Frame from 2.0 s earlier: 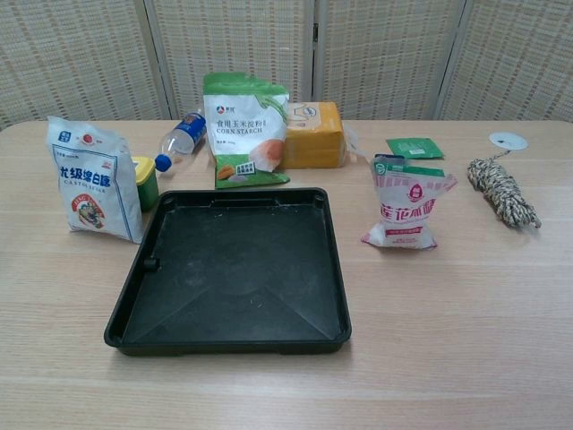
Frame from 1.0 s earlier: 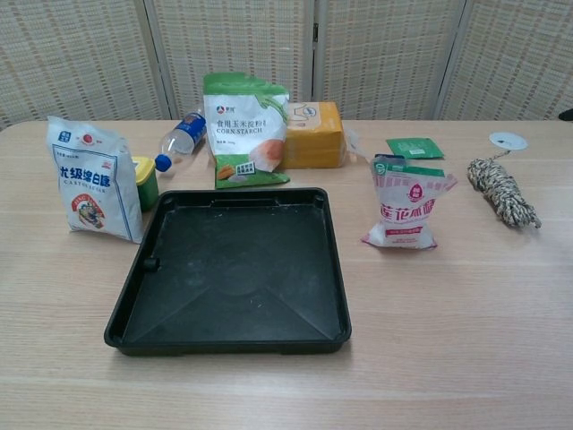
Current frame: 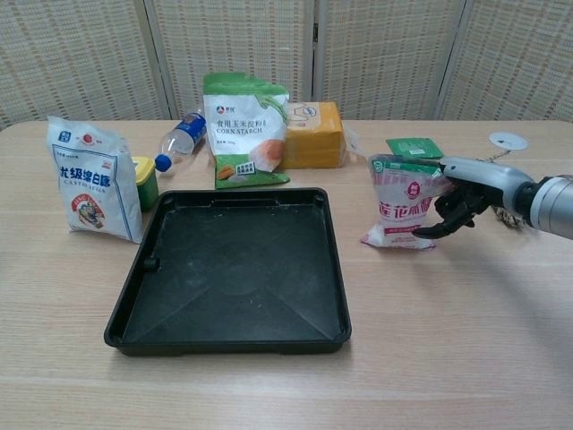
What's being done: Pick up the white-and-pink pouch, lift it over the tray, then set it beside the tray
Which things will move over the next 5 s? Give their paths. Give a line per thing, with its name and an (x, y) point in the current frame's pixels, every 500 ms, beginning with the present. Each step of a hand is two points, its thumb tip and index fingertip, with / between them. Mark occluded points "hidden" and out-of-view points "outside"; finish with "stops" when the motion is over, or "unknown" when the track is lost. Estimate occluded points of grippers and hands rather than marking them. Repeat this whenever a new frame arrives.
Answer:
white-and-pink pouch: (404, 204) (381, 219) (386, 235) (388, 256) (389, 257) (387, 260) (375, 280) (358, 291) (362, 289) (350, 303) (348, 303)
black square tray: (235, 269) (235, 269) (235, 269) (228, 270) (227, 271) (225, 271) (219, 271) stops
five-fingered robot hand: (413, 233)/(394, 168) (385, 245)/(378, 186) (401, 259)/(388, 198) (414, 286)/(395, 217) (427, 291)/(400, 213) (448, 316)/(407, 235) (440, 344)/(383, 255) (422, 338)/(351, 244) (424, 324)/(354, 228) (413, 328)/(341, 232) (415, 323)/(349, 230)

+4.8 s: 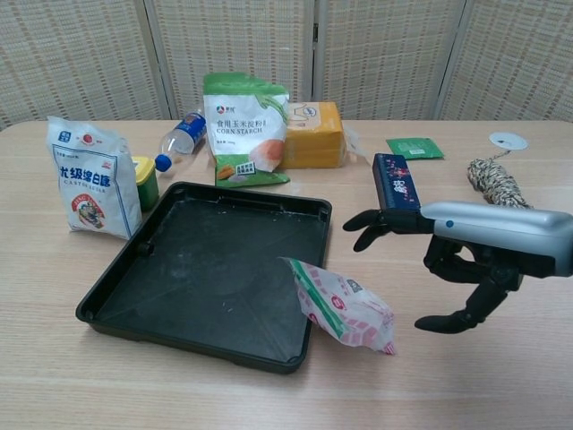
white-and-pink pouch: (346, 307) (353, 296) (349, 300) (350, 299) (358, 297) (356, 299) (358, 296) (384, 260) (367, 185) (323, 176) (294, 176)
five-fingered robot hand: (415, 323)/(344, 228) (414, 322)/(357, 235) (399, 335)/(341, 250) (389, 342)/(333, 261) (385, 338)/(339, 265) (372, 335)/(335, 269) (368, 327)/(339, 265) (395, 290)/(364, 228) (384, 213)/(351, 154) (344, 194)/(304, 149) (319, 182)/(276, 150)

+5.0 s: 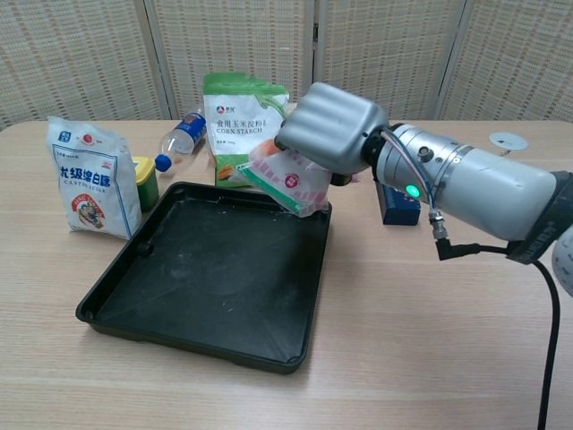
white-and-pink pouch: (294, 176) (289, 176) (288, 178) (292, 178) (292, 182) (284, 176) (280, 180) (284, 176) (283, 177) (283, 184) (286, 182)
five-fingered robot hand: (319, 182)/(276, 150) (311, 177)/(274, 148) (308, 177)/(272, 149) (311, 176)/(276, 149) (309, 179)/(274, 153) (302, 174)/(267, 148) (298, 178)/(262, 152) (302, 174)/(266, 148) (302, 176)/(268, 146) (300, 183)/(265, 154) (309, 185)/(278, 149)

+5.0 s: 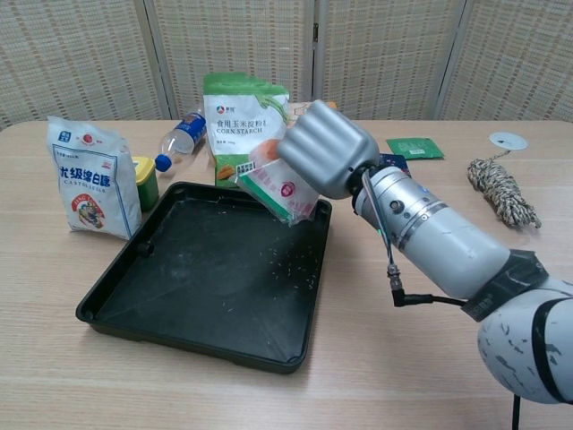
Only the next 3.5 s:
white-and-pink pouch: (286, 182) (323, 176) (357, 178) (376, 197) (366, 220) (353, 228) (355, 222) (355, 222)
five-fingered robot hand: (309, 185)/(278, 149) (339, 192)/(321, 147) (368, 203)/(361, 155) (381, 220)/(380, 178) (370, 238)/(372, 199) (367, 241)/(361, 200) (406, 221)/(385, 172) (445, 207)/(420, 150)

